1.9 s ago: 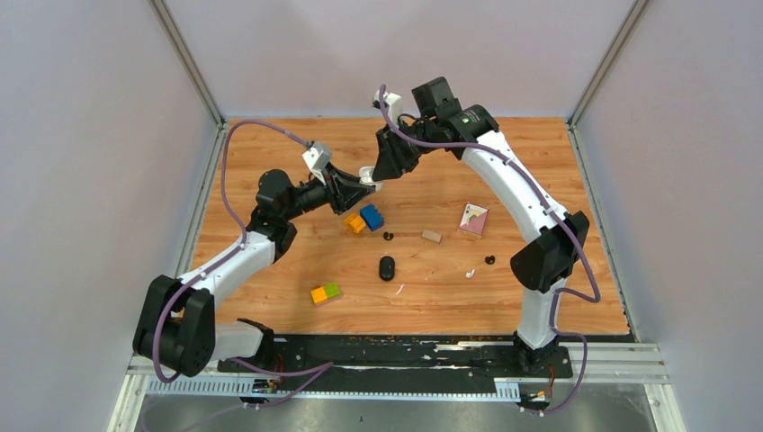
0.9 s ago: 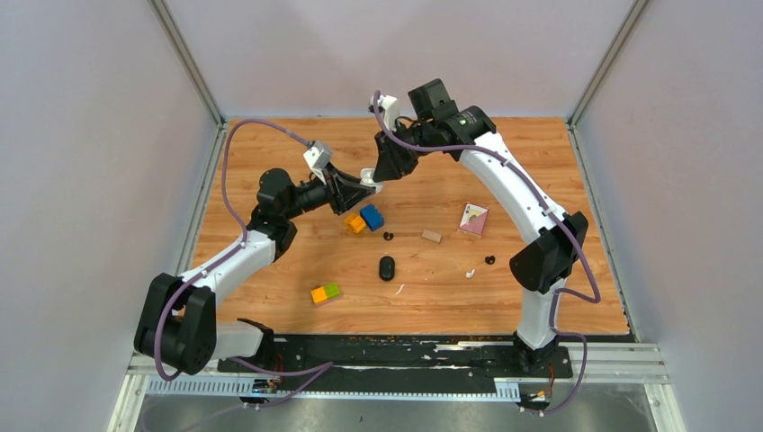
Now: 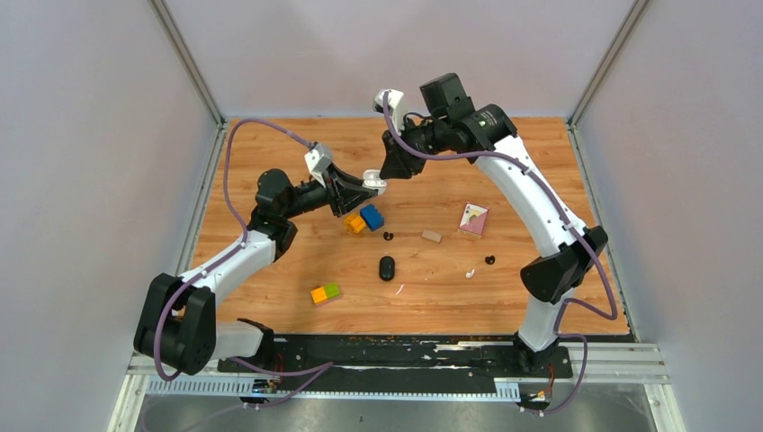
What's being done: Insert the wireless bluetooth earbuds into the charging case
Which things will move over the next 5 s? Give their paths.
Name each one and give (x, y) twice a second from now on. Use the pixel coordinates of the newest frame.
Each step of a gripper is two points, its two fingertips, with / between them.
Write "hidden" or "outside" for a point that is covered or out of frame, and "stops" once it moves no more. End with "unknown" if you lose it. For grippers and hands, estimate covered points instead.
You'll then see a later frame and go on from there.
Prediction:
white charging case: (374, 181) (379, 195) (381, 200) (374, 194) (366, 187) (361, 186) stops
white earbud: hidden (396, 207) (428, 247) (457, 247) (485, 243) (492, 242) (492, 242) (493, 244) stops
robot's left gripper: (374, 186)/(376, 191) (379, 199)/(380, 205) (381, 200)/(380, 206) (368, 190)/(370, 195) (364, 190)/(366, 194) (360, 190)/(363, 195) stops
robot's right gripper: (381, 176)/(383, 172) (376, 183)/(377, 177) (373, 190)/(373, 186) (421, 181)/(423, 176) (476, 221)/(481, 219) (485, 240)/(495, 242) (493, 237)/(504, 241) (489, 237)/(501, 241) (493, 244)/(505, 247) (497, 250)/(507, 251) (493, 244)/(502, 241)

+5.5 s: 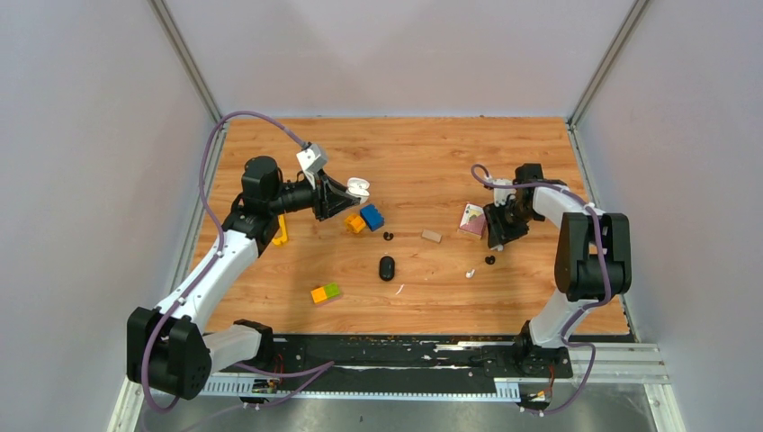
white charging case: (358, 189) (358, 190) (358, 190) (360, 190) (362, 190) (374, 195) (398, 194) (403, 188) (402, 184) stops
robot's left gripper: (356, 195)/(359, 199) (356, 196)/(359, 201) (356, 196)/(359, 201) (356, 196)/(359, 201) (357, 195)/(359, 200) (372, 200)/(375, 204) (400, 200)/(402, 205) (405, 193)/(406, 197) stops
robot's right gripper: (490, 245)/(500, 242) (493, 237)/(498, 233) (498, 249)/(502, 244) (498, 249)/(501, 245) (498, 250)/(501, 246) (481, 215)/(483, 210) (429, 174)/(431, 168) (408, 174)/(409, 167) (404, 182)/(405, 175) stops

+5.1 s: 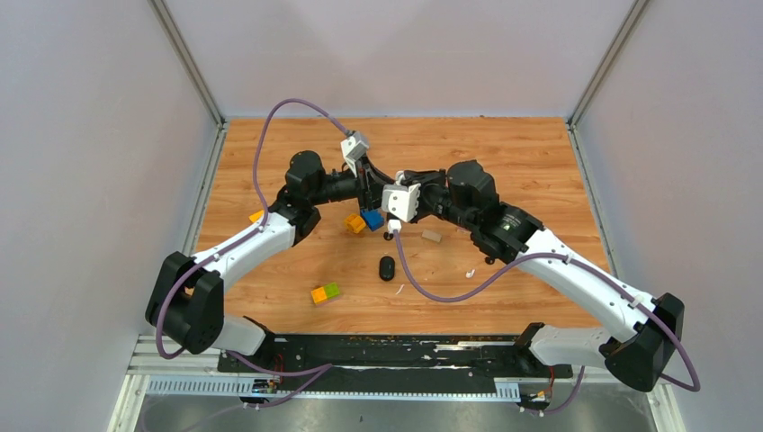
white charging case: (399, 181) (399, 177) (398, 185) (395, 194) (391, 193) (388, 192) (386, 186) (380, 179) (372, 179) stops
white earbud: hidden hidden (401, 196) hidden hidden hidden hidden (381, 183) (373, 183) stops
robot's left gripper: (406, 189)/(407, 193) (403, 183)/(404, 188) (400, 190)/(401, 196) (398, 197)/(398, 203) (398, 197)/(398, 204) (398, 198)/(398, 205) (396, 196)/(397, 202) (379, 183)/(380, 188) (371, 186)/(373, 191) stops
robot's right gripper: (403, 180)/(404, 174) (410, 186)/(412, 167) (410, 177)/(411, 169) (403, 202)/(403, 197) (403, 200)/(403, 191) (395, 204)/(394, 193) (400, 199)/(400, 186) (466, 263)/(467, 256) (468, 261)/(468, 256) (474, 269)/(474, 264) (471, 279)/(470, 273)

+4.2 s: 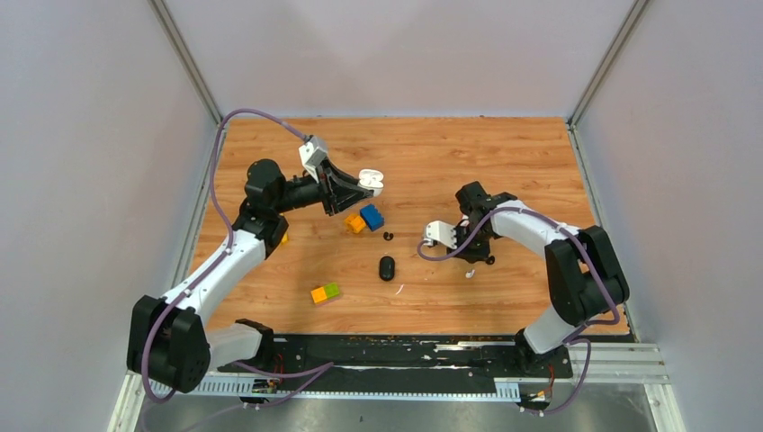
white charging case: (371, 181) (370, 183) (370, 183) (370, 183) (370, 183) (372, 185) (379, 190) (383, 177) (381, 172) (380, 168) (379, 166)
white earbud: (372, 185) (371, 186) (371, 186) (371, 186) (371, 187) (373, 188) (380, 192) (384, 180) (383, 175) (381, 170) (380, 168)
white earbud: (470, 273) (470, 276) (466, 280) (459, 280) (455, 277) (453, 274) hidden (393, 166) stops
robot's left gripper: (370, 187)/(372, 192) (369, 189)/(371, 193) (369, 188)/(371, 193) (369, 188)/(371, 192) (369, 187)/(371, 192) (369, 192)/(371, 196) (378, 198)/(380, 202) (382, 184)/(385, 188) (382, 179)/(384, 183) (381, 174)/(383, 178) (380, 172)/(382, 177)
robot's right gripper: (470, 262)/(470, 257) (474, 274)/(474, 269) (469, 282)/(468, 273) (460, 281)/(459, 272) (460, 280)/(458, 272) (451, 266)/(451, 260) (419, 185)/(419, 178) (394, 167)/(394, 161) stops

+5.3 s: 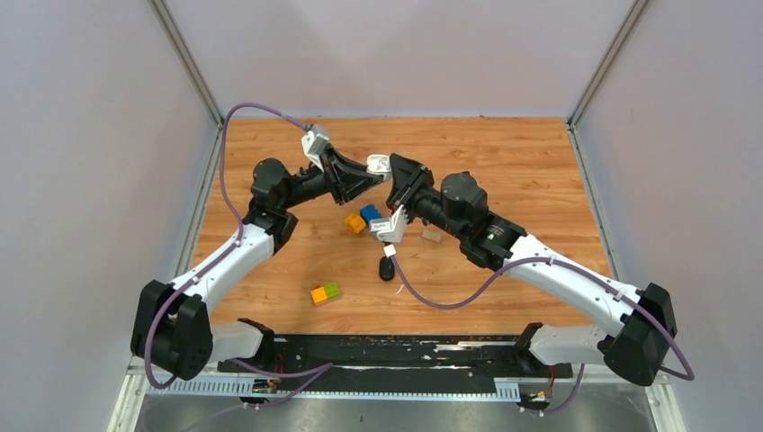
white charging case: (378, 166) (377, 165) (371, 160) (358, 154) (341, 152) (335, 155) (333, 160) (332, 162) (331, 163) (334, 159) (340, 148)
white earbud: (379, 168) (378, 167) (372, 163) (360, 156) (342, 155) (336, 158) (334, 162) (333, 164) (333, 166) (335, 161) (341, 151)
white earbud: (387, 162) (387, 162) hidden (403, 227) (403, 227) (403, 227) (404, 227) (405, 227) (405, 227) hidden (366, 124)
robot's left gripper: (380, 172)/(382, 177) (378, 171)/(380, 175) (377, 168)/(379, 173) (357, 158)/(360, 162) (341, 159)/(344, 163) (333, 162)/(337, 166) (333, 166)/(337, 170) (332, 167)/(336, 171) (332, 169)/(336, 173) (333, 167)/(337, 170) (342, 156)/(345, 160)
robot's right gripper: (390, 162)/(389, 159) (391, 163)/(389, 159) (389, 169)/(386, 163) (439, 157)/(443, 146) (412, 225)/(418, 217) (398, 223)/(406, 218) (397, 228)/(405, 222) (399, 228)/(406, 223) (401, 226)/(405, 224) (406, 191)/(410, 188) (378, 131)/(383, 127)

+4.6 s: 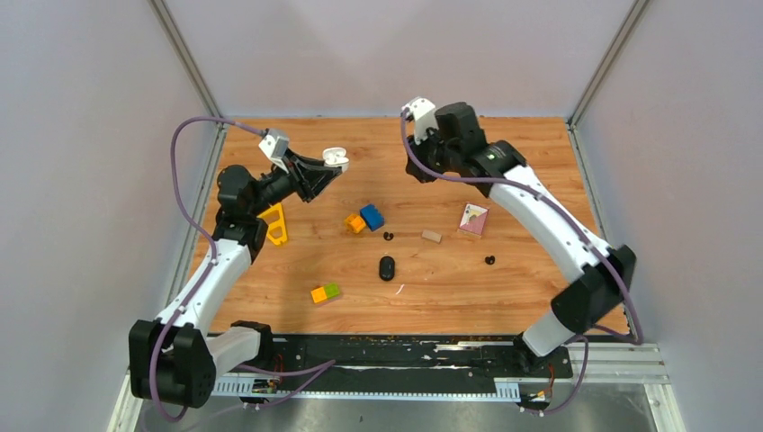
white charging case: (335, 158) (342, 145) (340, 141) (338, 139) (336, 137) (335, 135) (335, 135) (335, 133) (333, 133) (341, 152) (354, 177)
white earbud: (336, 160) (343, 147) (341, 143) (339, 141) (338, 139) (336, 138) (336, 137) (336, 136) (334, 135) (342, 154) (355, 180)
white earbud: hidden (366, 124) (344, 123) (343, 124) (341, 126) (340, 128) (341, 128) (339, 129) (338, 131) (346, 152) (359, 178)
robot's left gripper: (336, 164)/(339, 168) (342, 151)/(345, 155) (342, 147)/(345, 152) (341, 146)/(344, 150) (340, 145)/(343, 149) (338, 141)/(341, 145) (338, 141)/(341, 145) (337, 141)/(340, 145) (335, 139)/(339, 143) (340, 154)/(343, 159) (354, 183)/(356, 189)
robot's right gripper: (407, 170)/(411, 167) (365, 127)/(370, 122) (343, 123)/(347, 118) (342, 124)/(347, 119) (341, 125)/(346, 120) (339, 130)/(344, 125) (343, 126)/(347, 121) (342, 128)/(346, 123) (339, 135)/(350, 123) (387, 137)/(399, 117) (368, 213)/(365, 183)

